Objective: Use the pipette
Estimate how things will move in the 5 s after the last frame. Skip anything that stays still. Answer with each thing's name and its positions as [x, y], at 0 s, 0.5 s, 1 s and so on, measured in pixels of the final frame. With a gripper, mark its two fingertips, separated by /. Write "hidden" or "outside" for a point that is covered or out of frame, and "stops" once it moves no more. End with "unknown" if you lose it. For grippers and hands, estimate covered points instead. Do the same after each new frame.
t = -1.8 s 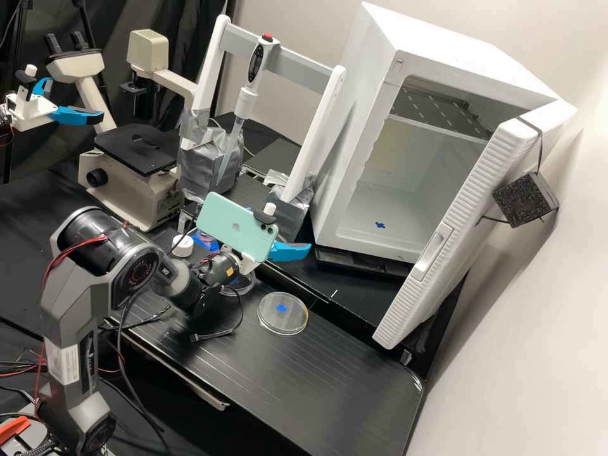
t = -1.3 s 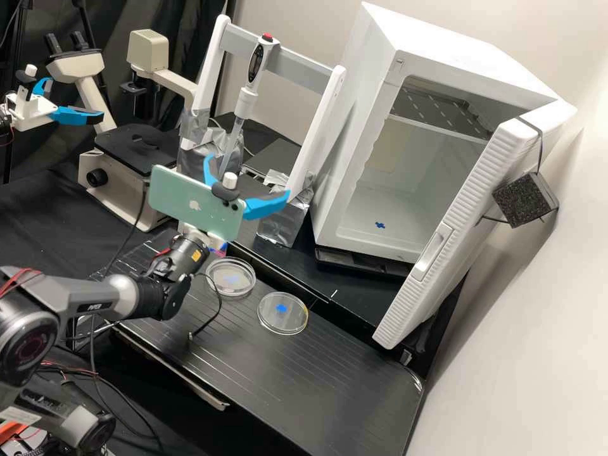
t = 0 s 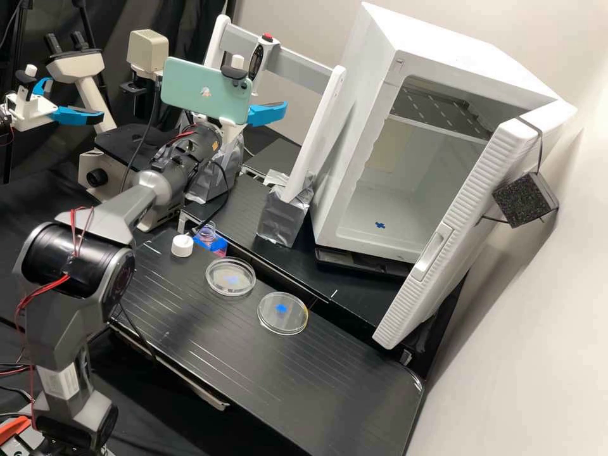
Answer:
white pipette with red button: [244, 106] [244, 106] [244, 106] [246, 107] [248, 107] [247, 106] [243, 102] [248, 97] [256, 89] [259, 85] [236, 105]
robot's right gripper: [263, 97]/[241, 89] [264, 97]/[242, 90] [263, 100]/[242, 93] [265, 101]/[244, 94] [265, 102]/[244, 95] [264, 102]/[243, 95] [259, 97]/[237, 89] [266, 94]/[244, 85] [271, 88]/[248, 78] [278, 81]/[255, 68] [251, 101]/[227, 88]

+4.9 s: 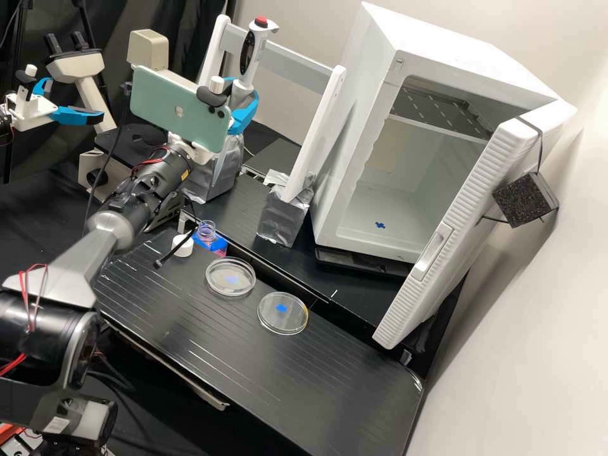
white pipette with red button: [238, 100] [227, 127] [227, 138] [229, 154] [222, 165] [217, 179] [216, 186] [219, 171] [233, 156] [260, 162] [258, 188]
robot's right gripper: [255, 97]/[232, 84] [243, 124]/[220, 112] [240, 132]/[218, 120] [243, 151]/[222, 140] [238, 156]/[217, 144] [229, 176]/[208, 165] [228, 186]/[208, 175] [233, 170]/[212, 158] [237, 144]/[214, 131] [271, 162]/[249, 145] [275, 189]/[251, 171]

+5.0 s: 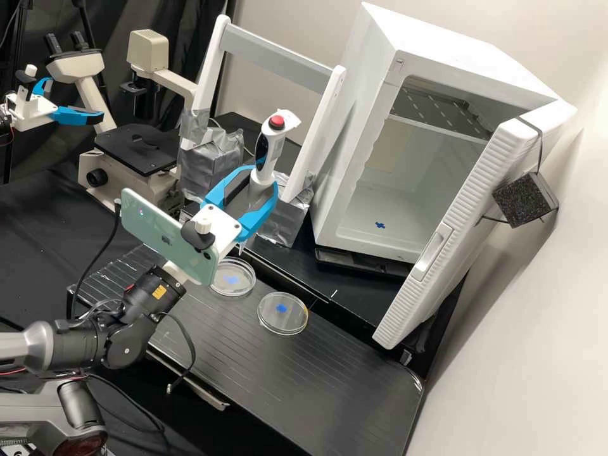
white pipette with red button: [258, 188] [258, 198] [235, 154] [229, 116] [245, 97] [257, 82] [252, 94] [242, 103] [248, 108] [251, 101] [251, 99]
robot's right gripper: [275, 189]/[251, 171] [275, 204]/[252, 186] [262, 174]/[237, 159] [239, 96]/[213, 90] [258, 92]/[235, 84] [275, 71]/[252, 63] [270, 83]/[248, 75] [259, 92]/[236, 84] [263, 99]/[241, 91] [267, 95]/[245, 86] [268, 81]/[246, 73]

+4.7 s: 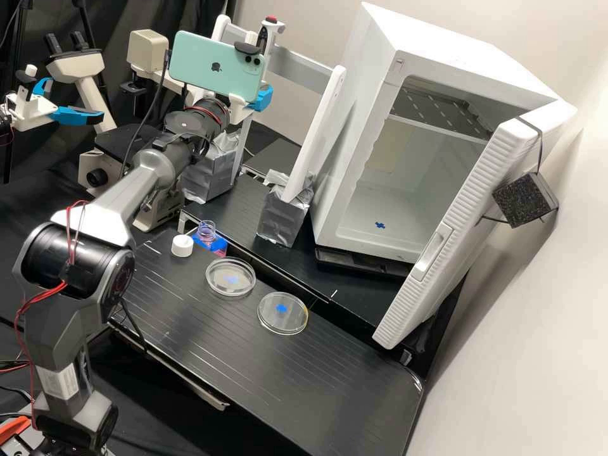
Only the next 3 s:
white pipette with red button: [252, 96] [250, 100] [248, 105] stops
robot's right gripper: [269, 88]/[246, 80] [268, 86]/[246, 78] [267, 90]/[245, 82] [260, 99]/[239, 91] [279, 108]/[215, 85] [280, 131]/[217, 102] [272, 151]/[206, 115]

